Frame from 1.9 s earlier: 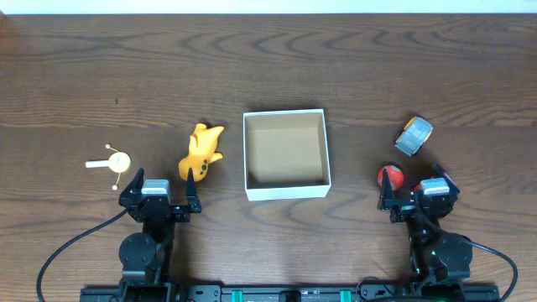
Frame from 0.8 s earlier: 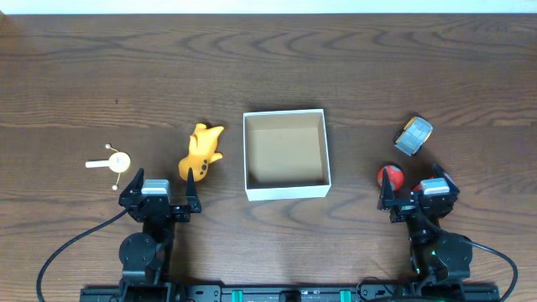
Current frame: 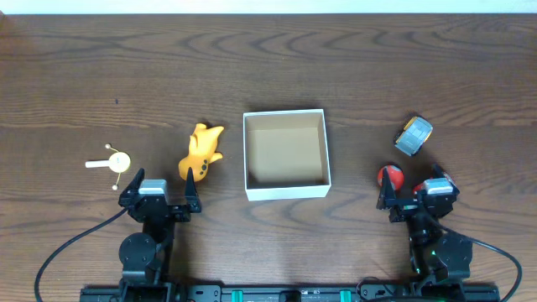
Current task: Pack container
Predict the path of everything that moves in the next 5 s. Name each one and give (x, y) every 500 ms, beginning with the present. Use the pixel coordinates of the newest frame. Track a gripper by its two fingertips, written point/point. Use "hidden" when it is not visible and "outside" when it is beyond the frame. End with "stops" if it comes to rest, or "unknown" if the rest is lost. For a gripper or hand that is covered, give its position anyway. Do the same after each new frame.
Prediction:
red toy car: (434, 190) (434, 190) (434, 190) (434, 190) (434, 190) (434, 190) (436, 191) (438, 187) (440, 182) (416, 129) (323, 114)
robot's right gripper: (385, 169)/(432, 166) (404, 161)/(453, 166) (434, 150)/(480, 173) (443, 160)/(476, 196) (428, 171)/(456, 205) (423, 180)/(448, 209) (428, 186)/(443, 203) (429, 185)/(443, 202) (430, 190)/(445, 205) (413, 126)/(433, 134) (307, 119)/(327, 117)

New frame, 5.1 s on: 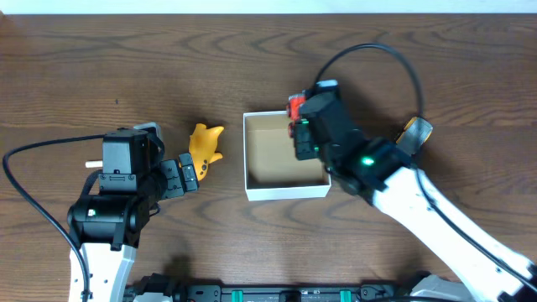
red toy car: (302, 115) hidden hidden hidden hidden hidden (310, 140) stops
robot's right gripper: (297, 125)/(317, 123) (296, 142)/(314, 144) (297, 147)/(314, 149) (302, 140)/(319, 140) (299, 140)/(321, 140) (297, 140)/(322, 139) (295, 132)/(321, 132) (306, 103)/(341, 104) (432, 79)/(472, 107) (416, 121)/(450, 144) (405, 128)/(437, 147)

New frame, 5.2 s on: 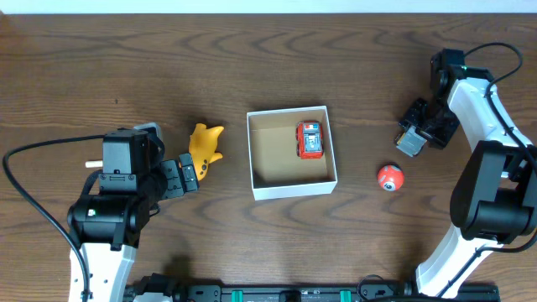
grey and yellow toy truck: (414, 136) (414, 137) (392, 119) (359, 91) hidden hidden hidden (283, 140) (281, 144) hidden hidden
robot's right gripper: (409, 131)/(431, 144) (411, 132)/(428, 142) (402, 115)/(421, 123) (305, 109)/(327, 110) (271, 139)/(290, 138) (285, 134)/(304, 134) (285, 133)/(304, 134) (285, 135)/(307, 135) (290, 134)/(301, 134) (278, 140)/(278, 140) (268, 138)/(268, 138)

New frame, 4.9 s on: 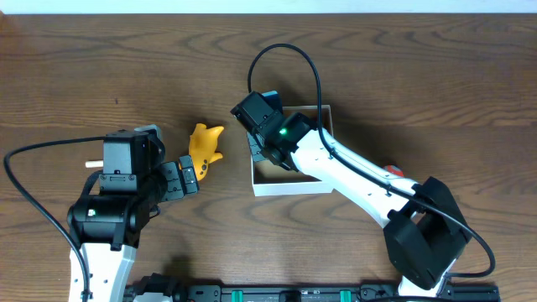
robot's right gripper: (270, 138)/(270, 138) (268, 144)/(268, 144) (277, 135)/(277, 135) (276, 133)/(278, 133) (268, 128)/(270, 128) (275, 129)/(276, 129) (274, 128)/(284, 127) (270, 129)/(284, 127) (263, 127)/(280, 122) (277, 106)/(306, 101) (398, 117)/(446, 136)

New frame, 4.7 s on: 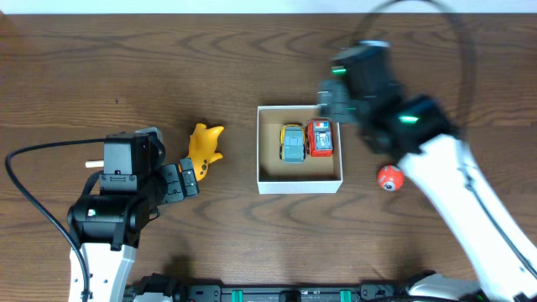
red toy ball: (390, 177) (390, 177) (390, 177) (390, 177) (390, 177) (388, 169) (351, 132) (300, 96) hidden hidden hidden
robot's right gripper: (332, 91)/(381, 95) (399, 140)/(445, 161) (377, 168)/(416, 187) (371, 171)/(407, 189) (379, 178)/(398, 187) (382, 179)/(396, 185) (350, 116)/(365, 118) (270, 116)/(284, 111) (264, 134)/(279, 128) (259, 135)/(283, 125) (260, 135)/(284, 125)

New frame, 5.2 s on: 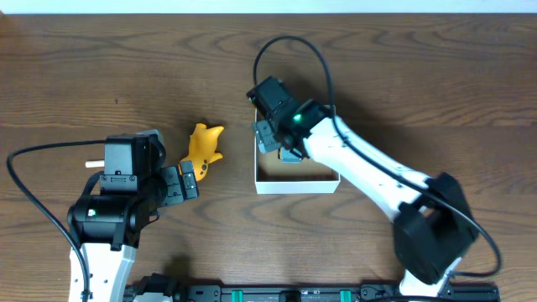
robot's left gripper: (146, 184)/(190, 175) (133, 182)/(179, 170) (75, 190)/(98, 150) (92, 191)/(91, 149) (97, 185)/(89, 147) (90, 171)/(83, 134) (101, 178)/(96, 146) (93, 176)/(88, 143) (93, 177)/(90, 145) (96, 180)/(93, 148) (99, 172)/(96, 139)
robot's right gripper: (267, 130)/(298, 120) (406, 89)/(452, 114) (399, 134)/(440, 155) (391, 143)/(432, 163) stops

